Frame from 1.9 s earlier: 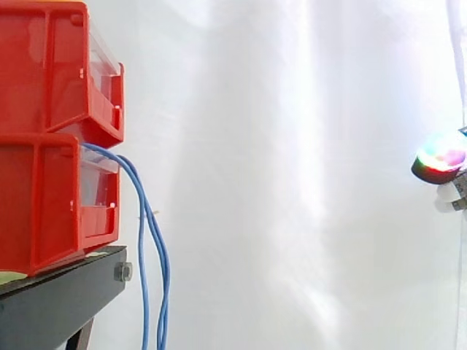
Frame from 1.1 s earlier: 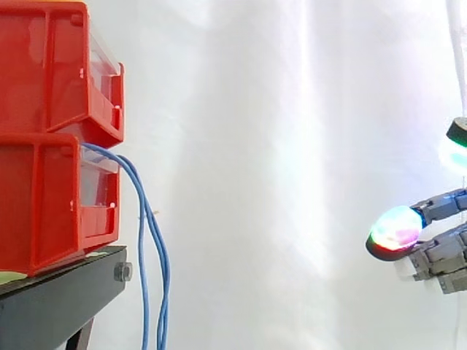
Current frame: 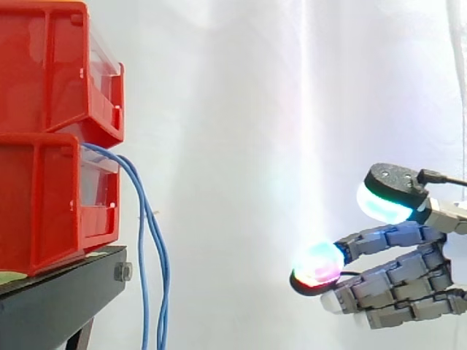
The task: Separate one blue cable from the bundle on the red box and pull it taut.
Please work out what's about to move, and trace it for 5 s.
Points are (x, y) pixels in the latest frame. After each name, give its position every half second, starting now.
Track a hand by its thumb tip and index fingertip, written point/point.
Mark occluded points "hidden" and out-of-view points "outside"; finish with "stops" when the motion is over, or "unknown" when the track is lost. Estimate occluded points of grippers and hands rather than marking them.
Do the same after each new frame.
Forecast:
blue cable: (153, 223) (153, 223) (153, 223) (153, 223) (153, 223) (153, 223) (159, 222) (169, 221) (168, 218) (175, 212) (198, 198)
blue cable: (154, 229) (154, 229) (154, 229) (154, 229) (154, 229) (154, 229) (159, 228) (168, 226) (168, 222) (172, 215) (193, 184)
five-fingered robot hand: (371, 206)/(309, 265) (335, 224)/(276, 280) (299, 242)/(242, 295) (270, 249)/(213, 302) (249, 242)/(192, 296) (228, 235)/(171, 290) (211, 234)/(161, 280) (196, 236)/(159, 268) (182, 219)/(154, 251) (183, 204)/(152, 240) (195, 193)/(171, 205)

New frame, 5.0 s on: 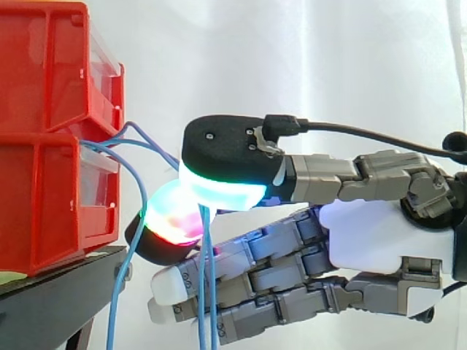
blue cable: (198, 198) (201, 197) (203, 197) (205, 195) (207, 191) (211, 189) (212, 190) (211, 192) (213, 194) (216, 192) (227, 186)
blue cable: (193, 184) (195, 186) (196, 188) (197, 182) (197, 176) (199, 177) (203, 181) (203, 184) (204, 187) (204, 187) (211, 179)
five-fingered robot hand: (195, 193)/(171, 205) (197, 186)/(176, 205) (203, 200)/(179, 209) (207, 211)/(181, 209) (203, 186)/(183, 201) (204, 162)/(184, 200) (206, 165)/(187, 201) (216, 204)/(192, 206) (216, 202)/(195, 208) (212, 184)/(195, 205) (217, 172)/(199, 195)

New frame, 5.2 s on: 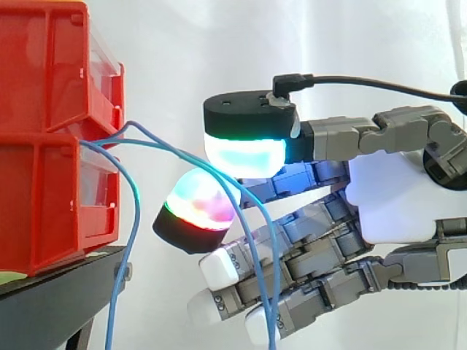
blue cable: (233, 182) (229, 186) (227, 188) (232, 187) (230, 185) (230, 184) (229, 184) (263, 166) (315, 155) (333, 155) (306, 133)
blue cable: (216, 175) (209, 182) (203, 187) (202, 186) (201, 184) (201, 183) (202, 183) (228, 173) (272, 154) (282, 147) (259, 126)
five-fingered robot hand: (220, 166)/(202, 190) (227, 159)/(213, 197) (232, 159)/(223, 203) (230, 177)/(225, 202) (232, 161)/(225, 201) (236, 160)/(226, 200) (236, 185)/(227, 201) (270, 168)/(263, 183) (342, 156)/(334, 169) (379, 156)/(373, 168) (391, 136)/(381, 151)

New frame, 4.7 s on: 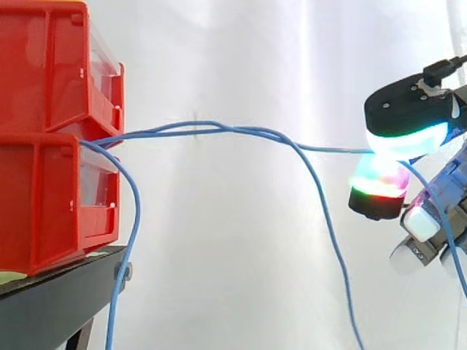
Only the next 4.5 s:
blue cable: (331, 150) (289, 121) (302, 61) (304, 62) (306, 63) (299, 61) (289, 58) (283, 56) stops
blue cable: (277, 134) (247, 120) (214, 92) (212, 95) (210, 97) (212, 96) (213, 93) stops
five-fingered robot hand: (385, 152)/(381, 166) (396, 125)/(382, 141) (366, 66)/(352, 82) stops

